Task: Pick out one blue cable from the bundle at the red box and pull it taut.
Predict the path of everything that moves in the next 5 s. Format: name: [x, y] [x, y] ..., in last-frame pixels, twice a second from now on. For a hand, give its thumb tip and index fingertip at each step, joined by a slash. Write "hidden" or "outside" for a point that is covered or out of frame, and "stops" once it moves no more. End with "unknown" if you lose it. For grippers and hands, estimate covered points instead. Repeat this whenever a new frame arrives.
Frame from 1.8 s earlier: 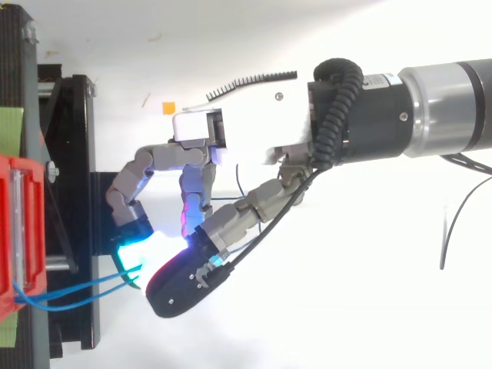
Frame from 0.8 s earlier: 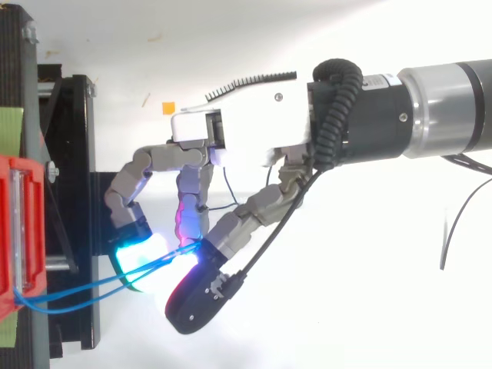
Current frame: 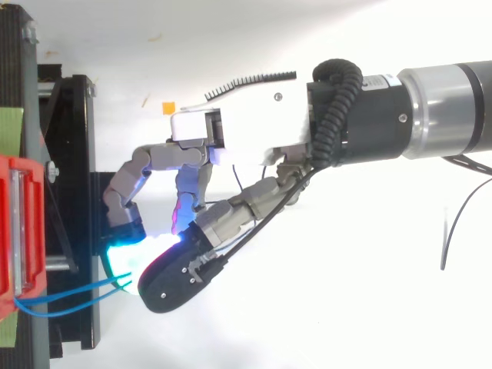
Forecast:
robot hand: [144, 297]/[128, 290] [145, 301]/[128, 291] [151, 306]/[130, 294] [157, 311]/[131, 296] [145, 300]/[130, 295] [142, 300]/[129, 294] [142, 301]/[126, 293] [149, 308]/[127, 295] [157, 313]/[131, 295] [163, 315]/[137, 291] [160, 313]/[140, 290]

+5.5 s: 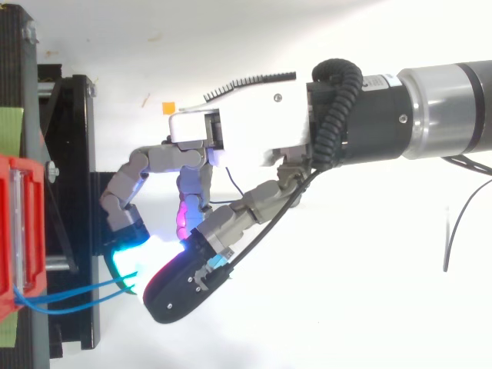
thin blue cable: [145, 279] [148, 281] [151, 291] [155, 291] [158, 298] [154, 288] [152, 285] [148, 284] [150, 286] [155, 289] [153, 283]
robot hand: [151, 308]/[141, 289] [157, 311]/[143, 286] [170, 320]/[145, 288] [177, 324]/[144, 291] [186, 325]/[146, 298] [188, 331]/[145, 294] [176, 327]/[138, 294] [157, 315]/[132, 294] [161, 320]/[134, 295] [172, 323]/[134, 298] [177, 326]/[126, 303]

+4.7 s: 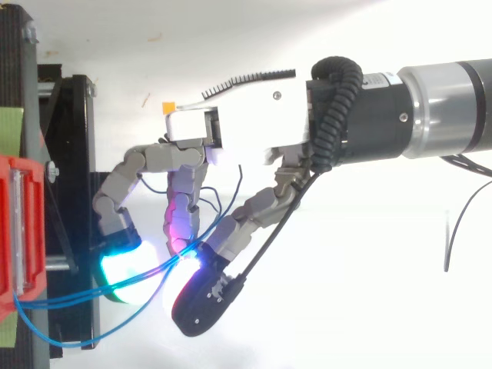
robot hand: [177, 324]/[134, 300] [173, 323]/[124, 303] [153, 311]/[127, 300] [153, 315]/[130, 299] [163, 321]/[131, 299] [173, 326]/[133, 298] [173, 322]/[136, 294] [159, 313]/[135, 291] [159, 314]/[136, 289] [166, 317]/[140, 287] [171, 319]/[141, 288]

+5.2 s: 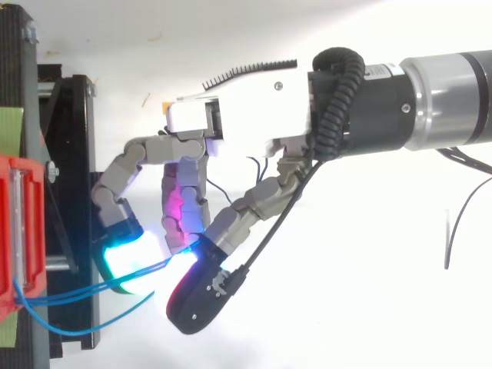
robot hand: [173, 321]/[141, 289] [181, 319]/[141, 288] [180, 319]/[137, 289] [158, 304]/[128, 291] [140, 289]/[125, 292] [138, 294]/[128, 290] [143, 301]/[128, 293] [147, 308]/[128, 295] [151, 315]/[130, 296] [170, 323]/[134, 297] [169, 323]/[135, 296]

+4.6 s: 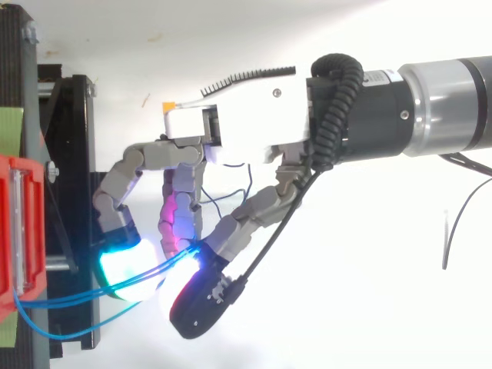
robot hand: [175, 325]/[135, 297] [167, 322]/[135, 296] [160, 320]/[135, 296] [156, 319]/[135, 295] [166, 325]/[136, 296] [161, 325]/[134, 298] [158, 327]/[131, 302] [152, 323]/[130, 302] [143, 318]/[127, 302] [135, 313]/[124, 301] [149, 324]/[126, 303]

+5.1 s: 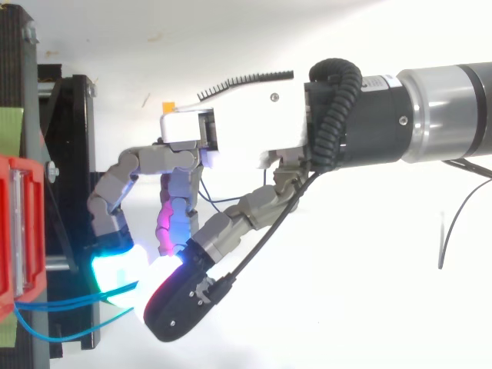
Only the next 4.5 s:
robot hand: [152, 327]/[126, 304] [159, 328]/[129, 302] [163, 328]/[131, 300] [154, 322]/[131, 299] [145, 316]/[131, 299] [137, 311]/[131, 298] [134, 308]/[131, 298] [133, 307]/[131, 298] [133, 304]/[132, 296] [131, 298]/[132, 297]

